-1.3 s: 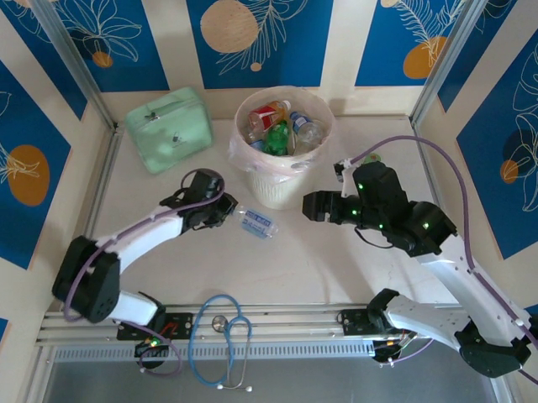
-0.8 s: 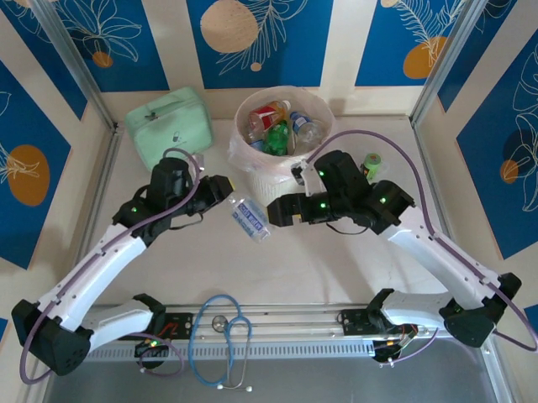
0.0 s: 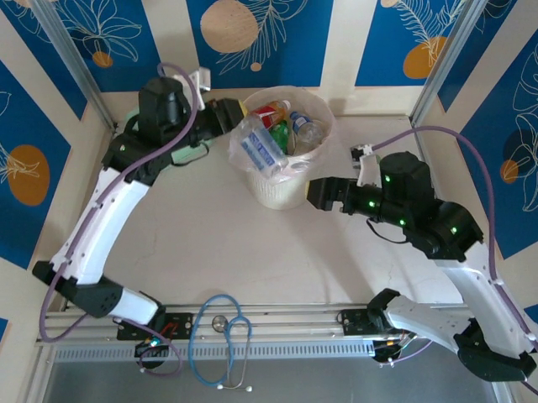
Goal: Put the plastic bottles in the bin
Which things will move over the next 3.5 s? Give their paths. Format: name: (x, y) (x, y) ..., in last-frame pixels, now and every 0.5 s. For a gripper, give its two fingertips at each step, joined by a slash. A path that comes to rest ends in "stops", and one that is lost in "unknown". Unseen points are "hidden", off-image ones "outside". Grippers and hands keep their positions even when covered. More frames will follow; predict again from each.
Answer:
clear bottle with blue label: (261, 148) (278, 121) (281, 131) (283, 145) stops
robot's left gripper: (236, 113)/(244, 110) (250, 97)/(256, 92) (243, 116)/(262, 101) (253, 95)/(267, 87) (185, 155)/(220, 153) (146, 197)/(178, 194) (148, 196)/(178, 193) (154, 192)/(184, 191)
robot's right gripper: (307, 186)/(334, 186) (312, 195)/(338, 197) (319, 191)/(345, 195) (326, 191)/(347, 196) (359, 198)/(386, 208) (368, 200)/(393, 210) (353, 191)/(381, 195) (342, 189)/(369, 189)

